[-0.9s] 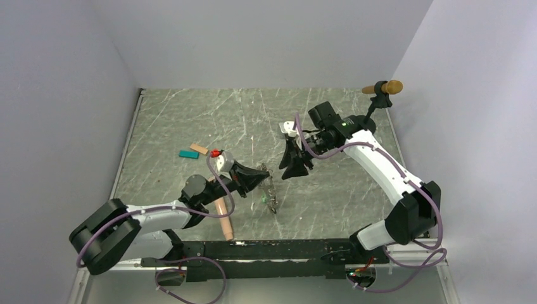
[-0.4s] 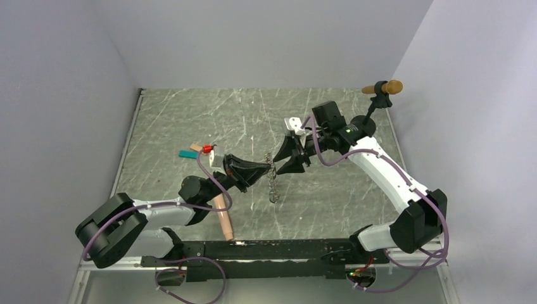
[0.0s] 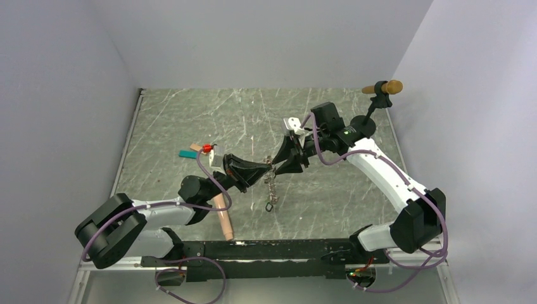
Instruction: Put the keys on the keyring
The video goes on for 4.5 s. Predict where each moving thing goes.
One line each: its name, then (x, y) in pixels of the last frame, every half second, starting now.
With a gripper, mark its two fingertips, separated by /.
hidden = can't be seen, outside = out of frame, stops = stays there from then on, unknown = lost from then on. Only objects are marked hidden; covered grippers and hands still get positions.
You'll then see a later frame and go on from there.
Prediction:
large metal keyring with tagged keys: (270, 181) (272, 177) (271, 179) (267, 181) (271, 172) (276, 164) (279, 158) stops
robot's left gripper: (271, 166)/(271, 166) (271, 166)/(271, 166) (267, 164)/(267, 164) (266, 166)/(266, 166) (282, 127)/(282, 127) (268, 152)/(269, 153) (222, 125)/(242, 133) (186, 150)/(210, 157) (186, 153)/(210, 161) (184, 155)/(208, 163)
robot's right gripper: (274, 173)/(272, 164) (272, 173)/(270, 167) (275, 167)/(274, 164) (283, 158)/(283, 155) (312, 146)/(316, 134) (318, 147)/(324, 135) (323, 149)/(337, 132) (341, 131)/(364, 127) (346, 129)/(369, 128) (346, 130)/(369, 130)

